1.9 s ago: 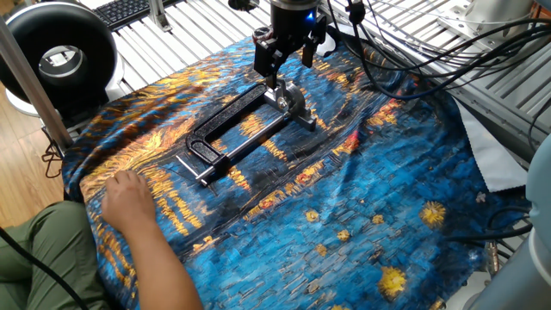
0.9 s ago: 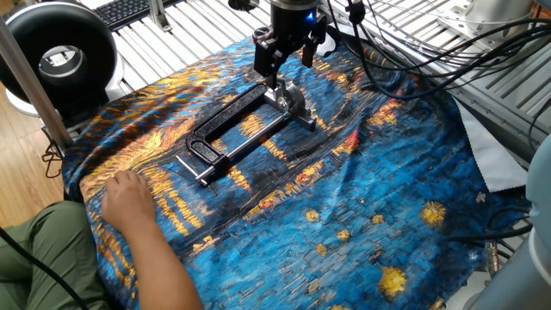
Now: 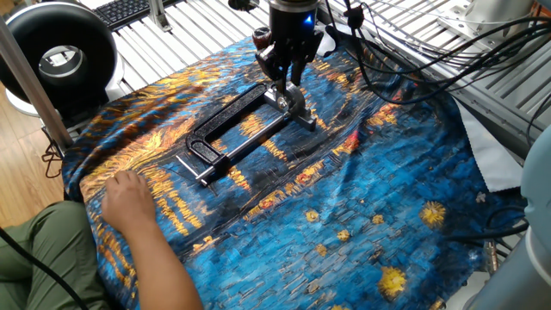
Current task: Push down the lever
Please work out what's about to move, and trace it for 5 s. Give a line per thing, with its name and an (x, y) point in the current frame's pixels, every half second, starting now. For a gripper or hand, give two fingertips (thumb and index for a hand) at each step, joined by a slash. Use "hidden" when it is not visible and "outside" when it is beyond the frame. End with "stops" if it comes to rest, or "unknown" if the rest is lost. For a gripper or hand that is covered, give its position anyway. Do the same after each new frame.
metal lever with brown knob: (282, 88) (282, 88) (282, 88) (280, 89) (267, 94) (274, 87) (274, 88) (261, 95) (266, 90) (267, 90) (260, 93)
black C-clamp: (233, 132) (233, 132) (233, 132) (230, 133) (217, 139) (226, 132) (226, 132) (212, 138) (218, 133) (219, 133) (212, 135)
human hand: (108, 180)/(120, 171) (118, 178)/(130, 167) (164, 167)/(183, 145) (170, 161)/(190, 142) (157, 168)/(175, 151) (168, 161)/(186, 146) (167, 161)/(185, 148) (153, 170)/(168, 155) (161, 167)/(176, 149) (161, 169)/(179, 151) (154, 170)/(172, 152)

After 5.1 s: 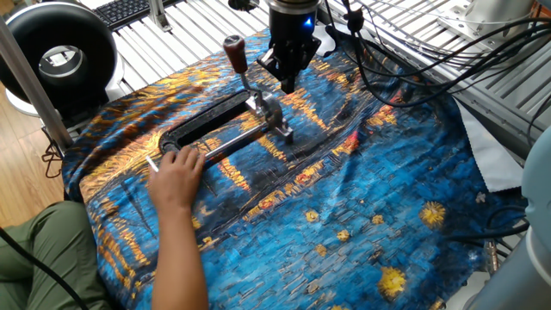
metal lever with brown knob: (257, 95) (270, 88) (268, 93) (260, 96) (279, 81) (262, 92) (260, 91) (274, 83) (267, 89) (268, 88) (272, 86)
black C-clamp: (209, 135) (221, 129) (219, 135) (211, 137) (231, 127) (213, 134) (212, 133) (225, 128) (217, 131) (219, 129) (224, 129)
human hand: (152, 170)/(169, 152) (165, 165)/(185, 147) (159, 170)/(180, 151) (153, 172)/(171, 153) (179, 159)/(198, 145) (157, 172)/(174, 152) (157, 169)/(173, 150) (172, 161)/(191, 146) (163, 167)/(182, 149) (165, 165)/(183, 146) (169, 163)/(188, 146)
gripper: (288, 91)/(288, 91) (288, 91)/(288, 91) (288, 91)/(288, 91) (288, 91)/(288, 91) (288, 91)/(288, 91) (288, 92)/(289, 92) (288, 93)/(288, 93) (287, 92)/(288, 92) (284, 89)/(284, 89) (284, 87)/(284, 87) (284, 76)/(284, 76)

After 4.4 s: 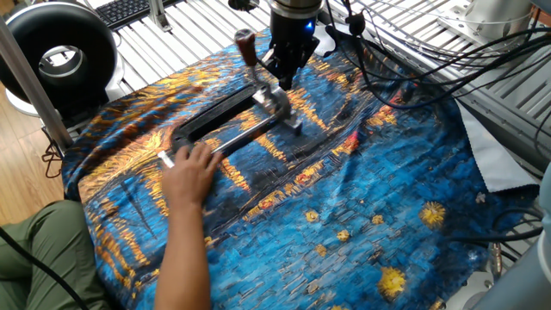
metal lever with brown knob: (267, 88) (271, 87) (275, 86) (280, 84) (276, 84) (271, 85) (268, 86) (266, 87) stops
black C-clamp: (219, 129) (223, 129) (227, 129) stops
human hand: (164, 165)/(182, 146) (168, 164)/(187, 146) (172, 162)/(192, 145) (176, 160)/(196, 145) stops
gripper: (284, 88)/(284, 88) (284, 81)/(285, 80) (282, 68)/(282, 68) (275, 63)/(275, 62) (263, 63)/(263, 63) (255, 63)/(256, 62) (245, 63)/(245, 62) (240, 66)/(240, 65) (237, 68)/(237, 68) (237, 71)/(238, 71) (246, 76)/(247, 76)

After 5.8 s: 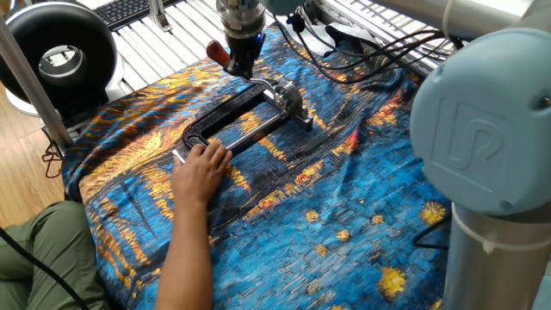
gripper: (247, 77)/(248, 76) (242, 78)/(242, 78) (240, 82)/(241, 82) (252, 82)/(253, 82) (267, 84)/(267, 83) (274, 94)/(274, 93) (267, 95)/(268, 94) (258, 96)/(259, 96) (252, 98)/(252, 97) (237, 91)/(237, 91) (250, 85)/(251, 85)

